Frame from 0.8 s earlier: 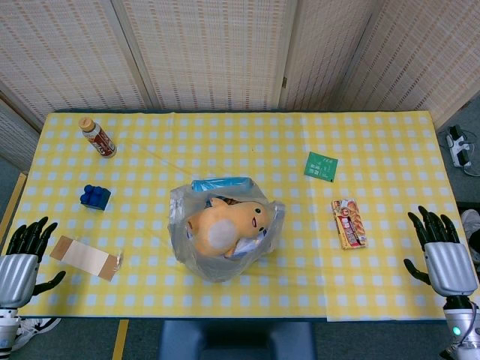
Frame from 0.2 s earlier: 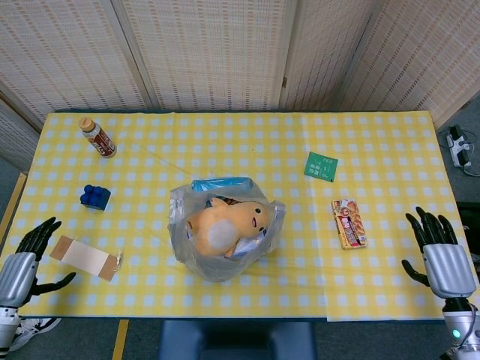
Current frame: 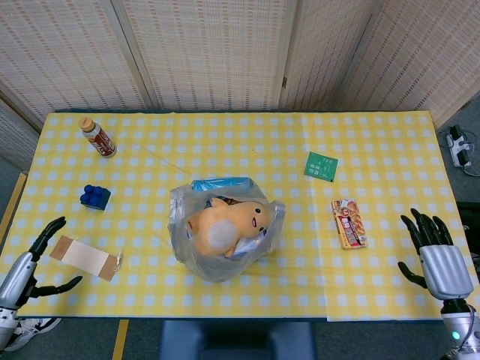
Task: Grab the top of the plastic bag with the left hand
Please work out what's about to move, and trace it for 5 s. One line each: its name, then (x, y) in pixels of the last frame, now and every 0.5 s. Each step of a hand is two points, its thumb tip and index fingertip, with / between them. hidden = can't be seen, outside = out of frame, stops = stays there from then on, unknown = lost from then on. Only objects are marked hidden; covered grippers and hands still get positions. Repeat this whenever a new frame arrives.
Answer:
left robot hand: (82, 277)/(65, 221) (96, 278)/(99, 218) (116, 276)/(133, 215) (144, 272)/(163, 214) (164, 273)/(188, 223) (182, 275)/(209, 224) (198, 278)/(226, 226) (210, 282)/(243, 235) (222, 281)/(259, 242) (239, 280)/(276, 250) (249, 270)/(287, 259)
right robot hand: (399, 263)/(401, 216) (394, 264)/(394, 217) (393, 265)/(392, 219) (396, 267)/(396, 219) (398, 269)/(398, 222) (401, 270)/(403, 222) (403, 270)/(406, 221) (402, 269)/(405, 220) (408, 269)/(415, 219) (411, 268)/(419, 218) (414, 267)/(423, 217)

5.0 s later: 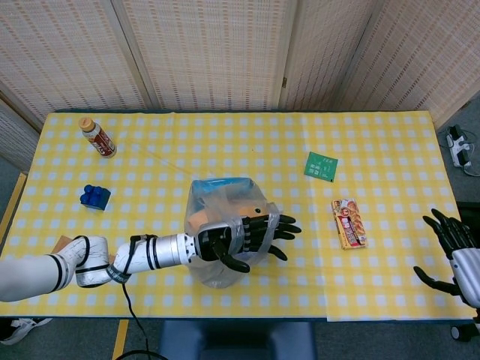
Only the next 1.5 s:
translucent plastic bag with plush toy and packets: (229, 230) (228, 228) (224, 221) (221, 214)
left robot hand: (249, 270)/(287, 259) (230, 242)/(239, 234) (217, 223)/(222, 213) (209, 209)/(215, 197)
right robot hand: (414, 267)/(423, 217) (413, 267)/(422, 217) (414, 274)/(422, 223) (414, 281)/(423, 229)

